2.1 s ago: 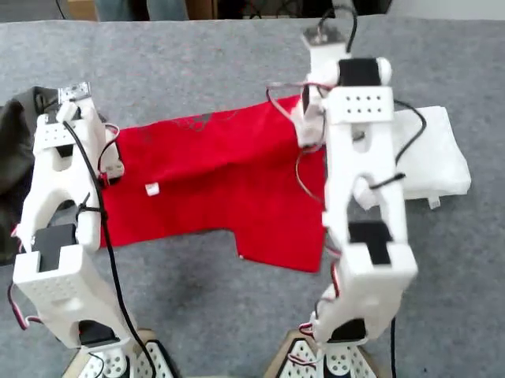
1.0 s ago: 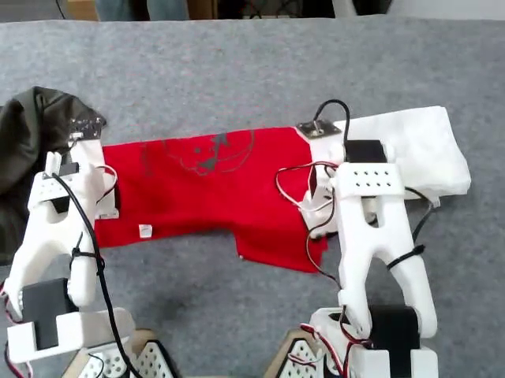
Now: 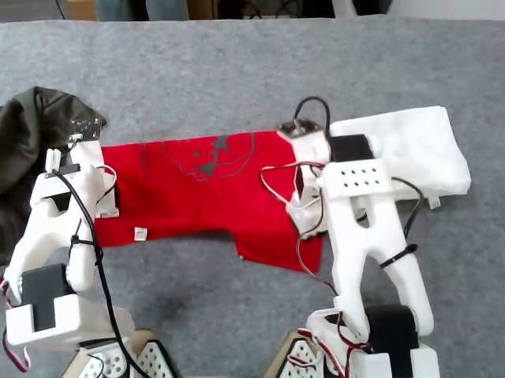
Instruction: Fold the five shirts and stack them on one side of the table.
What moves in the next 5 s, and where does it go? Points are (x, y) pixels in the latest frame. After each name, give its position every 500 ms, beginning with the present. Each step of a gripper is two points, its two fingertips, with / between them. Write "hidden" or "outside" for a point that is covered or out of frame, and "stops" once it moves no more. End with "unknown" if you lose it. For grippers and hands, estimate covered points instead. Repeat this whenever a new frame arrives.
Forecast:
left gripper: (99, 224)/(103, 224) (98, 226)/(106, 226) (97, 228)/(110, 228) (86, 220)/(109, 220) (70, 193)/(92, 192) (97, 171)/(112, 168) (98, 172)/(105, 171) (96, 184)/(110, 181) (94, 185)/(109, 182) (91, 184)/(107, 181) (89, 183)/(104, 180)
right gripper: (317, 239)/(312, 239) (316, 248)/(309, 249) (315, 258)/(307, 259) (320, 231)/(302, 230) (318, 192)/(297, 189) (307, 155)/(291, 154) (309, 145)/(303, 145) (311, 144)/(305, 144) (313, 149)/(307, 149) (315, 156)/(308, 156) (316, 162)/(310, 163)

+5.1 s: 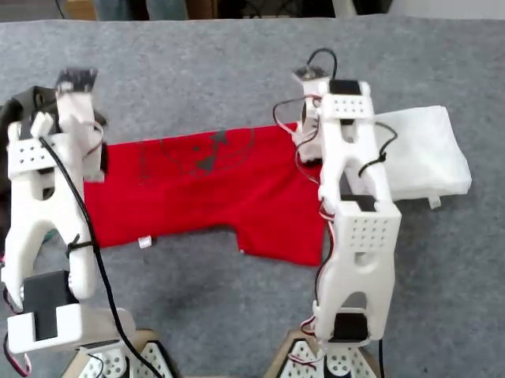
red shirt: (209, 190) (209, 188) (208, 187) (208, 186) (207, 186) (207, 186) (207, 186) (205, 183) (200, 180) stops
left gripper: (88, 183)/(103, 180) (90, 177)/(102, 175) (91, 172)/(101, 170) (84, 182)/(92, 180) (72, 202)/(77, 201) (70, 206)/(75, 205) stops
right gripper: (316, 164)/(310, 165) (321, 159)/(314, 159) (325, 153)/(319, 153) (319, 186)/(311, 187) (306, 243)/(297, 246) (300, 252)/(290, 258) (296, 249)/(286, 260) (288, 236)/(283, 240) (274, 188)/(270, 191) (268, 161)/(262, 165) (272, 145)/(260, 150)

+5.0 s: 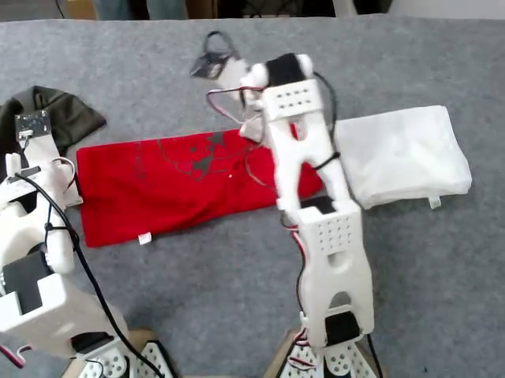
red shirt: (197, 178) (197, 178) (197, 178) (197, 178) (197, 178) (197, 178) (207, 176) (234, 171) (253, 167) stops
left gripper: (71, 206)/(76, 205) (71, 207)/(76, 206) (71, 207)/(76, 206) (69, 210)/(91, 199) (72, 214)/(103, 199) (87, 212)/(106, 204) (117, 189)/(123, 187) (182, 164)/(187, 164) (246, 160)/(251, 161) (273, 161)/(278, 162) (271, 148)/(286, 147)
right gripper: (272, 145)/(260, 150) (263, 181)/(256, 183) (242, 189)/(237, 191) (264, 174)/(259, 176) (275, 165)/(270, 168) (280, 161)/(274, 163) (327, 144)/(321, 146) (418, 130)/(412, 129) (483, 131)/(477, 130) (493, 134)/(487, 132) (488, 134)/(483, 132)

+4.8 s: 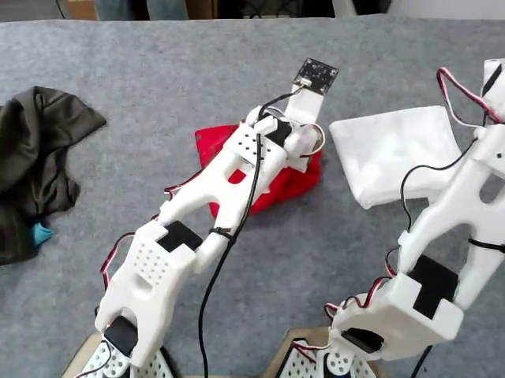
left gripper: (288, 161)/(293, 163) (252, 132)/(278, 128) (204, 145)/(221, 142) (154, 160)/(161, 159) (151, 161)/(157, 160) stops
right gripper: (498, 135)/(492, 134) (477, 132)/(472, 130) (374, 145)/(368, 146) (264, 160)/(258, 163) (305, 137)/(297, 139) (294, 140)/(286, 141) (303, 137)/(296, 139) (296, 138)/(289, 140) (275, 147)/(268, 149) (271, 164)/(264, 165) (311, 180)/(304, 180)

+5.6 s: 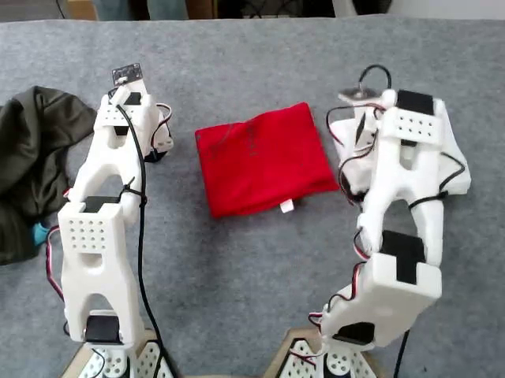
left gripper: (151, 161)/(157, 160) (151, 161)/(157, 160) (178, 124)/(184, 124) (206, 152)/(211, 152) (202, 141)/(208, 141) (199, 135)/(205, 135) (200, 145)/(206, 145) (200, 145)/(206, 145) (198, 146)/(204, 146) stops
right gripper: (361, 200)/(354, 200) (320, 174)/(313, 175) (331, 175)/(324, 176) (322, 143)/(316, 143) (323, 143)/(317, 143) (325, 145)/(319, 146) (328, 163)/(322, 163) (324, 197)/(316, 197) (317, 192)/(302, 190) (310, 187)/(288, 184) (306, 184)/(281, 179)

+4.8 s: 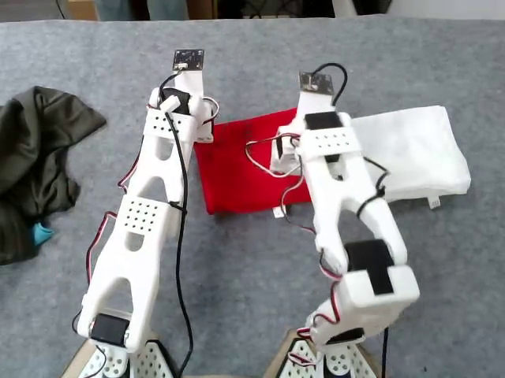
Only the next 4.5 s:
red shirt: (258, 162) (257, 161) (256, 160) (256, 160) (256, 160) (268, 156) (315, 145) (362, 133) (403, 125) (411, 129)
left gripper: (196, 146)/(201, 146) (196, 146)/(201, 146) (191, 143)/(200, 142) (179, 134)/(202, 126) (199, 148)/(225, 141) (214, 146)/(229, 143) (255, 142)/(266, 140) (296, 137)/(303, 137) (330, 135)/(335, 136) (335, 141)/(340, 141)
right gripper: (306, 184)/(280, 180) (306, 183)/(282, 179) (306, 182)/(284, 178) (304, 180)/(287, 178) (304, 180)/(287, 178) (313, 179)/(297, 177) (359, 173)/(345, 170) (405, 166)/(393, 164) (444, 163)/(434, 160) (452, 168)/(441, 165)

